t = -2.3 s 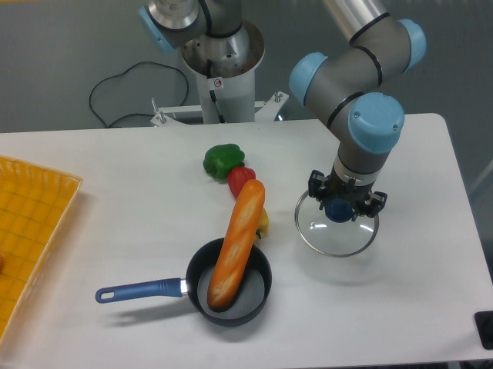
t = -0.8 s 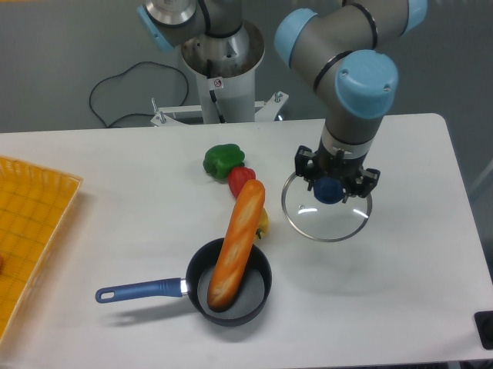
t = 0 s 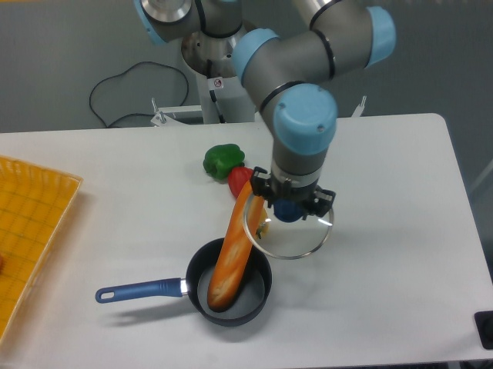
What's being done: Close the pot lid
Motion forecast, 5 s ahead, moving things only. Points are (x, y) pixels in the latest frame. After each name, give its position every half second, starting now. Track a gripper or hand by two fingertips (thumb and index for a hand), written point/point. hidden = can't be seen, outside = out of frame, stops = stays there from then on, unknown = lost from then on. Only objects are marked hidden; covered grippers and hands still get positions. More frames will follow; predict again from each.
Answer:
glass lid with blue knob: (288, 221) (265, 224) (251, 228) (248, 234) (244, 237) (239, 236) (238, 234) (239, 228) (236, 223) (236, 235) (236, 245)
gripper: (299, 214)/(277, 206) (271, 223)/(248, 216) (260, 222)/(238, 215) (260, 231)/(237, 224) (256, 234)/(233, 227) (250, 237)/(227, 231) (248, 237)/(226, 231) (251, 230)/(228, 224) (249, 223)/(226, 217) (250, 236)/(227, 230) (250, 247)/(227, 242)

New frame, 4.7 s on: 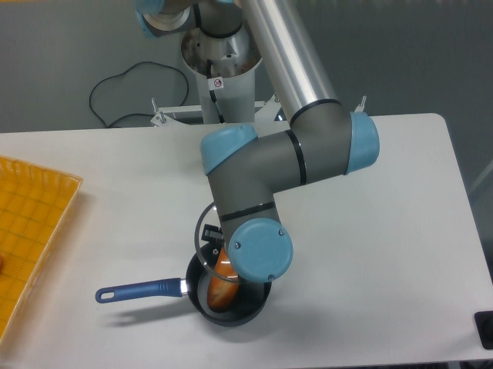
glass lid with blue knob: (236, 241) (235, 248) (231, 255) (229, 259) (230, 263) stops
gripper: (251, 242)/(228, 236) (247, 249)/(224, 244) (241, 257)/(218, 252) (239, 259)/(216, 255) (240, 262)/(216, 258) (240, 262)/(216, 257) (241, 263)/(216, 258) (242, 266)/(217, 261) (243, 269)/(217, 264) stops

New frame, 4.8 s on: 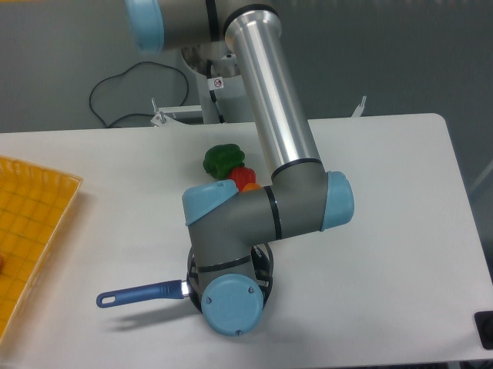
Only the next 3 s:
glass lid with blue knob: (230, 267) (230, 266) (230, 265) (230, 265) (230, 265) (230, 265) (198, 272)
black pot with blue handle: (215, 284) (215, 284) (215, 284) (215, 284) (215, 284) (215, 284) (180, 288)
baguette: (236, 245) (236, 245) (236, 245) (236, 245) (236, 245) (236, 245) (207, 253)
hand on the left: outside outside outside outside outside (169, 334)/(152, 294) (109, 295)/(120, 274)
gripper: (244, 270)/(216, 264) (246, 271)/(212, 263) (250, 271)/(207, 262) (259, 250)/(214, 238) (292, 238)/(246, 224) (339, 186)/(295, 164) (389, 167)/(344, 143)

